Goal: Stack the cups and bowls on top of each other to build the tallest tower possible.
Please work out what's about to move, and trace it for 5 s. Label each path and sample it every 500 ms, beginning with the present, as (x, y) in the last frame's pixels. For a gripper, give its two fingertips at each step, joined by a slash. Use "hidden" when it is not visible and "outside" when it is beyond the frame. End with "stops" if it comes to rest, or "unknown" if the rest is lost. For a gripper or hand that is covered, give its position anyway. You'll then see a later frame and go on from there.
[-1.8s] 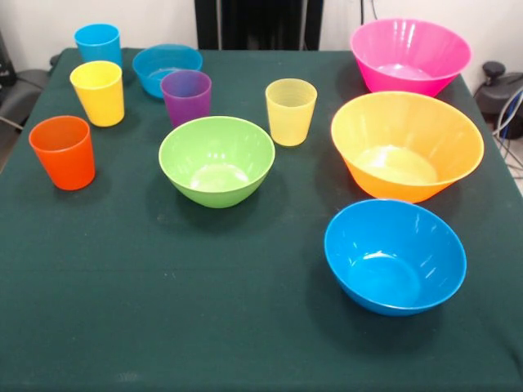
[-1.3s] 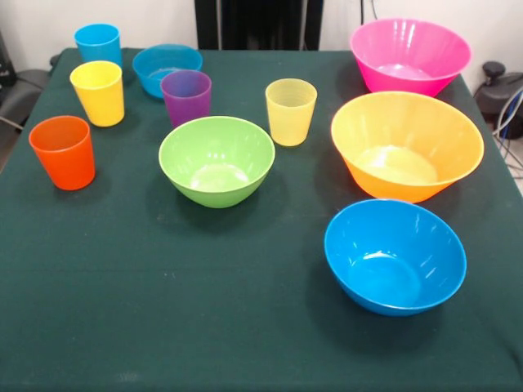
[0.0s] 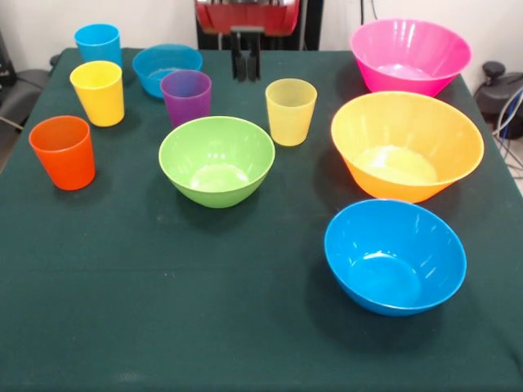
green bowl: (217, 162) (217, 162) (217, 162) (217, 162) (217, 162) (217, 162) (217, 162) (217, 162) (217, 162) (218, 160) (228, 157)
gripper: (251, 80)/(251, 80) (252, 119)/(252, 119) (255, 139)/(255, 139) (273, 139)/(240, 138) (263, 139)/(231, 137) (269, 154)/(236, 152) (284, 163)/(253, 161) (296, 169)/(265, 167) (298, 176)/(266, 174) (297, 181)/(266, 178) (297, 190)/(265, 188)

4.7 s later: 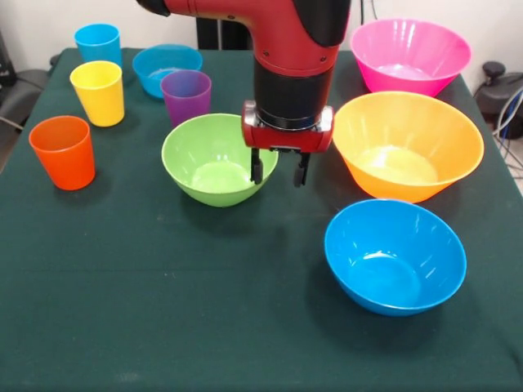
green bowl: (220, 159) (233, 155) (258, 156) (257, 158) (256, 158) (256, 158) (256, 158) (256, 158) (255, 156) stops
gripper: (297, 185)/(266, 182) (295, 197)/(263, 194) (259, 208)/(227, 204) (232, 212)/(201, 207) (234, 209)/(202, 204) (230, 197)/(197, 191) (226, 166)/(192, 160) (211, 156)/(180, 150) (210, 174)/(181, 168) (211, 192)/(180, 186) (234, 199)/(200, 194)

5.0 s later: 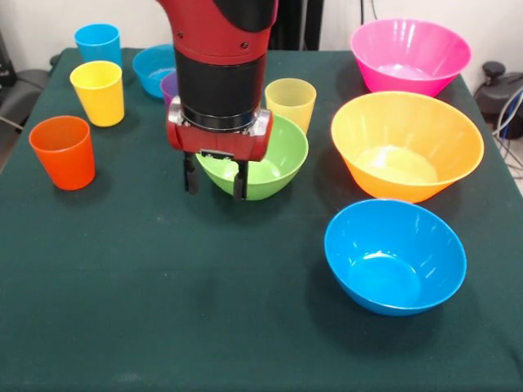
gripper: (237, 199)/(202, 193) (237, 194)/(201, 189) (236, 196)/(200, 190) (235, 213)/(200, 208) (239, 209)/(205, 203) (240, 193)/(205, 188) (237, 169)/(200, 163) (221, 150)/(185, 144) (207, 157)/(175, 151) (208, 160)/(178, 155) (221, 157)/(190, 152)

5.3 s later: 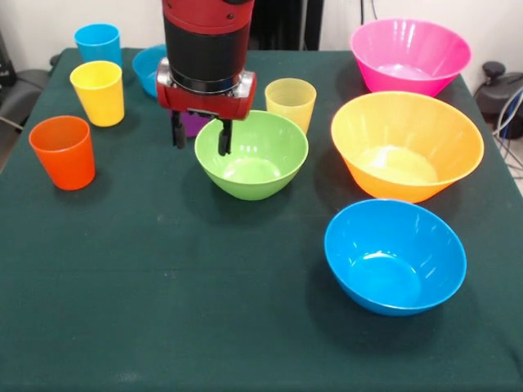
gripper: (215, 158)/(182, 152) (191, 161)/(191, 161) (190, 162)/(190, 162) (193, 162)/(187, 161) (207, 165)/(172, 159) (206, 173)/(171, 166) (219, 194)/(184, 188) (252, 193)/(219, 189) (247, 175)/(213, 171) (198, 158)/(163, 151) (182, 159)/(148, 152)

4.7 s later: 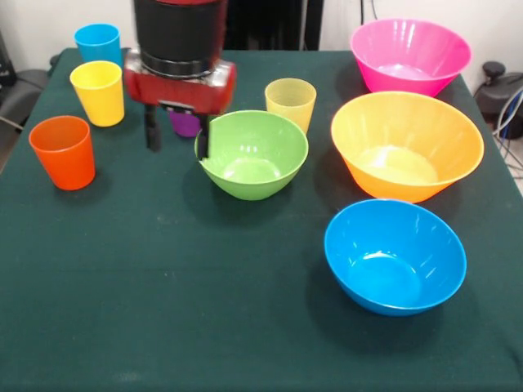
gripper: (198, 158)/(163, 151) (182, 159)/(148, 152) (216, 165)/(181, 160) (222, 169)/(187, 164) (215, 191)/(182, 186) (222, 212)/(191, 207) (226, 214)/(194, 210) (208, 195)/(173, 190) (200, 189)/(163, 183) (208, 199)/(172, 193) (196, 206)/(158, 200)

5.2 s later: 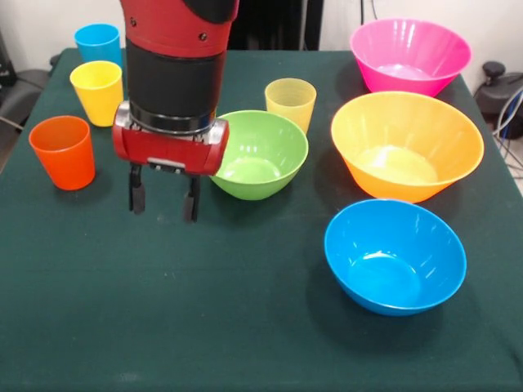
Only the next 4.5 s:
gripper: (191, 212)/(153, 205) (190, 242)/(152, 235) (214, 252)/(177, 247) (235, 206)/(200, 201) (229, 171)/(195, 166) (229, 178)/(195, 174) (216, 184)/(181, 179) (212, 204)/(179, 198) (211, 204)/(180, 199) (225, 184)/(194, 179)

